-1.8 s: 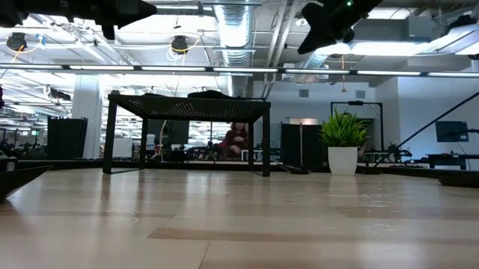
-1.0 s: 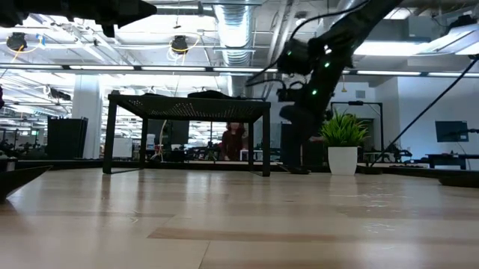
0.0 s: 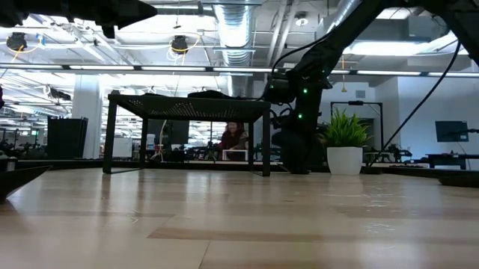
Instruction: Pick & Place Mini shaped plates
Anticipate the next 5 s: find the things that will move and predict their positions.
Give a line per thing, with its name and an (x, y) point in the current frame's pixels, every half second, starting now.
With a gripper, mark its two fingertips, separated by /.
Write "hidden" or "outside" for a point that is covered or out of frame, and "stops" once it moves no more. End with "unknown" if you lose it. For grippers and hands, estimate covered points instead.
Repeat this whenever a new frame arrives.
small dark shaped plate: (295, 170) (295, 170) (294, 170) (294, 170) (294, 170) (293, 170) (292, 170) (291, 143) (285, 101) (266, 78) (252, 88)
robot's left gripper: (156, 12)/(156, 12) (156, 13)/(156, 12) (156, 13)/(156, 12) (162, 21)/(162, 20) stops
robot's right gripper: (295, 168)/(300, 166) (291, 170)/(296, 168) (292, 163)/(296, 160) (292, 164)/(296, 162) (293, 170)/(298, 168) (288, 174)/(293, 172) (290, 175)/(290, 175) (292, 158)/(292, 158) (286, 94)/(286, 94) (267, 88)/(267, 88) (249, 81)/(249, 81)

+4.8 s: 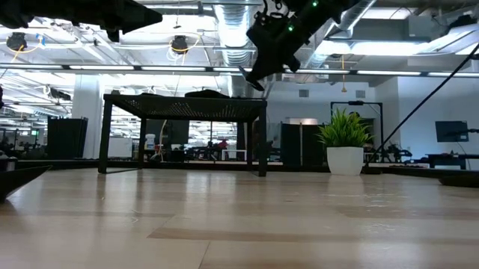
small dark shaped plate: (251, 80) (252, 97) stops
robot's right gripper: (250, 81)/(250, 81) (247, 100)/(247, 100) (243, 100)/(243, 101) (240, 99)/(241, 99) (237, 96)/(241, 98) (241, 65)/(244, 67) (334, 77)/(337, 78) (386, 134)/(390, 132) (390, 155)/(392, 151) (389, 153)/(389, 148) (394, 110)/(394, 107)

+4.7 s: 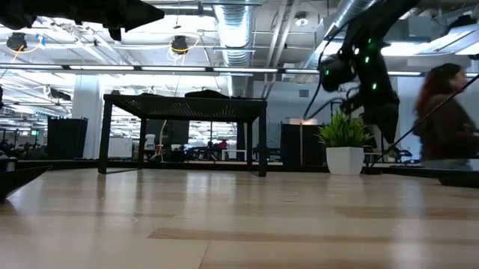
robot's left gripper: (163, 15)/(164, 14) (163, 15)/(164, 14) (163, 14)/(164, 14) (163, 14)/(164, 14) (164, 23)/(164, 23) (164, 26)/(164, 25) (164, 29)/(164, 29) (164, 33)/(164, 32) (164, 34)/(164, 33) stops
robot's right gripper: (390, 143)/(390, 138) (399, 105)/(402, 103) (367, 120)/(380, 120) (365, 149)/(380, 148) (359, 151)/(371, 151) (351, 124)/(363, 125) (352, 147)/(367, 148) (355, 164)/(370, 164) (356, 166)/(368, 166) (358, 167)/(362, 167) (360, 174)/(363, 174)

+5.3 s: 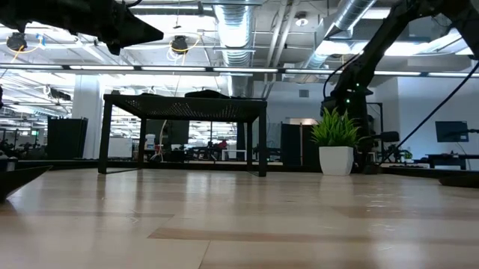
small dark shaped plate: (367, 170) (359, 158) hidden (310, 96) (287, 92) (264, 87) (257, 88) (255, 89) (254, 90) (254, 91) (251, 93)
robot's right gripper: (361, 171)/(361, 171) (354, 157)/(354, 157) (347, 129)/(347, 129) (297, 87)/(297, 87) (249, 55)/(249, 55) (255, 71)/(255, 71) (249, 81)/(249, 81) (246, 83)/(246, 83) (247, 84)/(247, 84) (247, 86)/(247, 86) (243, 88)/(243, 88)

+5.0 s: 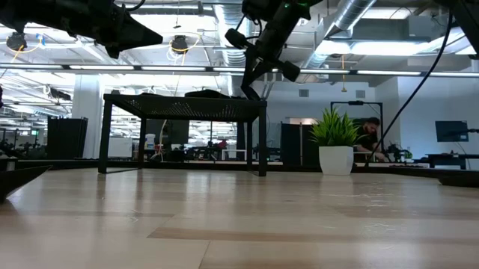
dark shallow dish: (10, 182) (10, 182) (10, 182) (10, 182) (10, 182) (10, 182) (10, 182) (10, 182) (12, 182) (19, 179) (31, 155)
robot's left gripper: (162, 40)/(162, 40) (162, 40)/(162, 40) (162, 43)/(162, 43) (162, 40)/(162, 39) outside (196, 10)/outside (159, 77)/(143, 64) (30, 102)/outside (12, 169)/outside outside (35, 99)/(35, 99)
robot's right gripper: (243, 88)/(243, 88) (242, 88)/(246, 90) (220, 63)/(224, 67) (253, 20)/(255, 24) outside (313, 29)/(309, 35) (304, 58)/(300, 64) (290, 67)/(286, 72) (281, 76)/(278, 80) (278, 79)/(277, 83) (278, 79)/(277, 83)

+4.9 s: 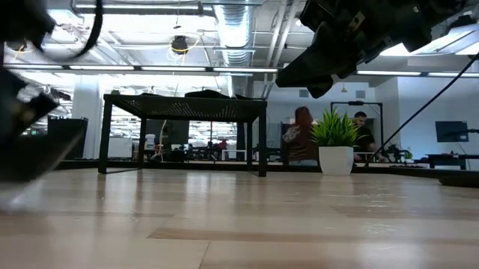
robot's left gripper: (5, 151)/(3, 150) outside (200, 49)/(200, 48) (165, 6)/(164, 6) outside outside outside outside outside outside outside
robot's right gripper: (278, 79)/(277, 83) (278, 79)/(276, 83) (275, 72)/(273, 77) (235, 9)/(233, 12) outside/(197, 7) outside outside outside outside outside outside

